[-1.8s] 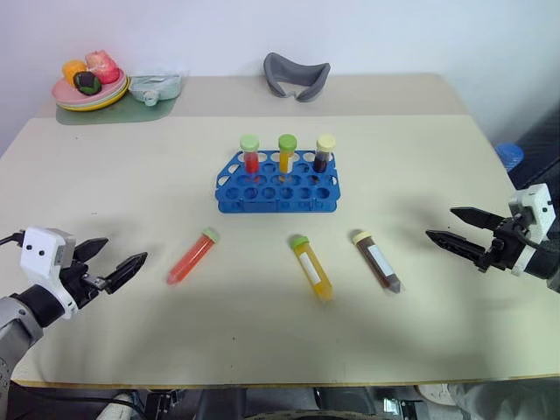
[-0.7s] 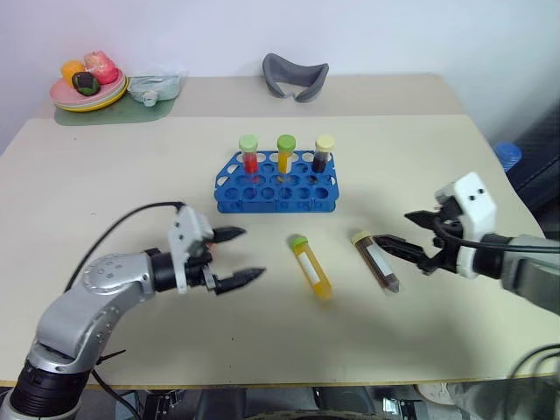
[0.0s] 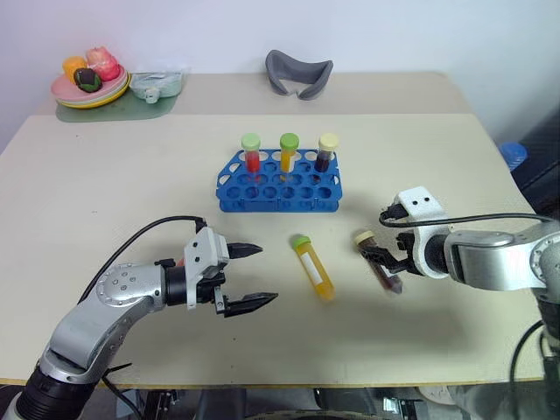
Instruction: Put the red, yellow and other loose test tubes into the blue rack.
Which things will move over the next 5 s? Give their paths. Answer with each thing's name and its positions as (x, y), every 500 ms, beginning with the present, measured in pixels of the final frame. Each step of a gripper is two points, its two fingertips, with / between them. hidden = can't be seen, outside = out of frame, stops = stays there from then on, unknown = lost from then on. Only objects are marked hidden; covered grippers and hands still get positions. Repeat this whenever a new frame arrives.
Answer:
dark brown test tube with cream cap: (377, 262) (377, 262) (377, 262) (354, 221) (331, 180) (322, 166) (322, 176) (321, 180) stops
left gripper: (263, 249)/(279, 294) (263, 246)/(280, 291) (263, 245)/(281, 290) (245, 231)/(268, 269) (227, 217)/(255, 248) (222, 210)/(250, 239) (225, 211)/(253, 240) (225, 214)/(251, 245) (227, 222)/(250, 256) (229, 231)/(250, 267) (230, 239)/(249, 278)
right gripper: (361, 252)/(393, 228) (351, 259)/(387, 240) (362, 255)/(382, 244) (341, 212)/(361, 204) (319, 170)/(341, 165) (310, 151)/(337, 145) (305, 154)/(344, 143) (302, 194)/(339, 174) (295, 252)/(322, 225) (297, 255)/(324, 233) (298, 257)/(326, 241)

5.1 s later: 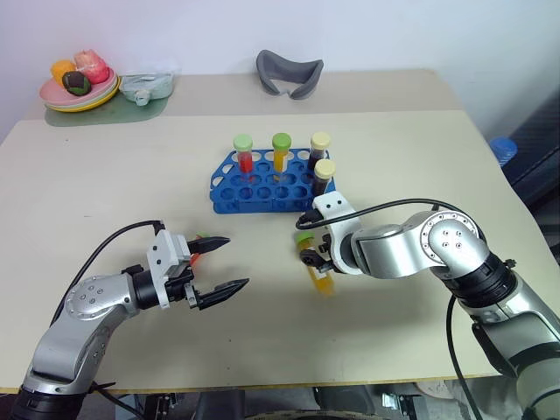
yellow test tube with green cap: (315, 262) (303, 219) (291, 176) (275, 153) (275, 160) (278, 163) stops
left gripper: (230, 239)/(249, 278) (218, 227)/(241, 263) (207, 216)/(233, 247) (202, 205)/(231, 233) (206, 201)/(237, 229) (209, 202)/(239, 230) (210, 204)/(240, 232) (209, 207)/(239, 234) (208, 213)/(238, 241) stops
right gripper: (302, 255)/(322, 247) (290, 213)/(311, 204) (278, 171)/(299, 161) (261, 145)/(282, 136) (263, 151)/(283, 144) (260, 163)/(287, 150) (256, 151)/(294, 133) (261, 148)/(294, 135) (263, 143)/(291, 132) stops

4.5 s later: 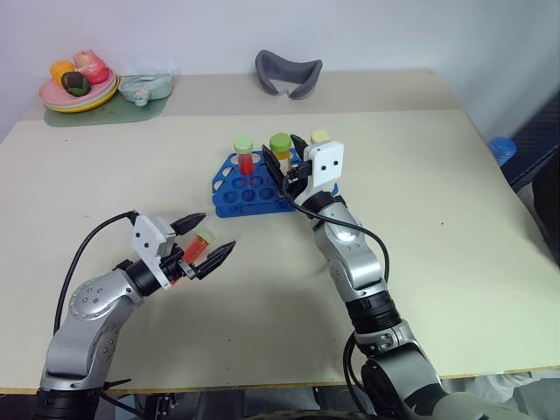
yellow test tube with green cap: (282, 164) (282, 163) (282, 162) (283, 162) (287, 161) (286, 163) (287, 165) (288, 168) (286, 172) (287, 180) (289, 182)
left gripper: (207, 213)/(236, 241) (205, 213)/(234, 241) (203, 213)/(232, 241) (200, 211)/(230, 240) (200, 203)/(229, 232) (203, 201)/(233, 230) (205, 206)/(234, 235) (205, 205)/(234, 235) (205, 206)/(234, 236) (205, 206)/(234, 236) (189, 178)/(221, 206)
right gripper: (263, 144)/(291, 134) (265, 143)/(292, 135) (267, 142)/(293, 137) (270, 142)/(295, 137) (275, 141)/(300, 138) (273, 143)/(299, 141) (275, 147)/(301, 143) (277, 150)/(302, 146) (274, 156)/(298, 151) (266, 152)/(302, 138) (287, 156)/(325, 122)

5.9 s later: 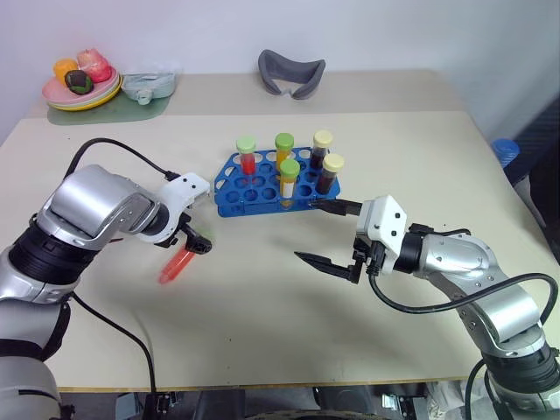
red test tube with light green cap: (185, 255) (184, 251) (184, 251) (194, 230) (211, 196) (228, 162) (243, 161) (255, 168) (258, 169) stops
left gripper: (183, 226)/(208, 248) (186, 221)/(220, 244) (190, 224)/(215, 241) (199, 203)/(218, 216) (210, 165)/(230, 177) (221, 126)/(243, 139) (236, 127)/(257, 139) (250, 136)/(269, 148) (254, 139)/(272, 150) (253, 140)/(271, 152) (252, 143)/(271, 157)
right gripper: (294, 253)/(309, 203) (290, 256)/(307, 210) (286, 258)/(304, 212) (292, 257)/(311, 213) (306, 254)/(326, 214) (319, 251)/(341, 215) (323, 248)/(346, 214) (321, 246)/(344, 212) stops

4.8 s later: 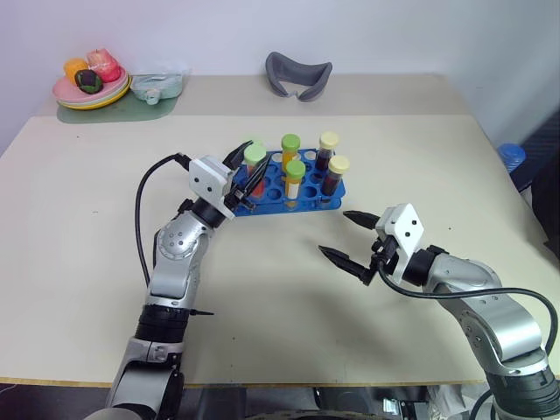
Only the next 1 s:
red test tube with light green cap: (256, 171) (256, 174) (253, 186)
left gripper: (252, 141)/(270, 154) (252, 145)/(271, 161) (198, 114)/(243, 137)
right gripper: (318, 246)/(342, 213) (318, 246)/(342, 213) (329, 244)/(353, 209)

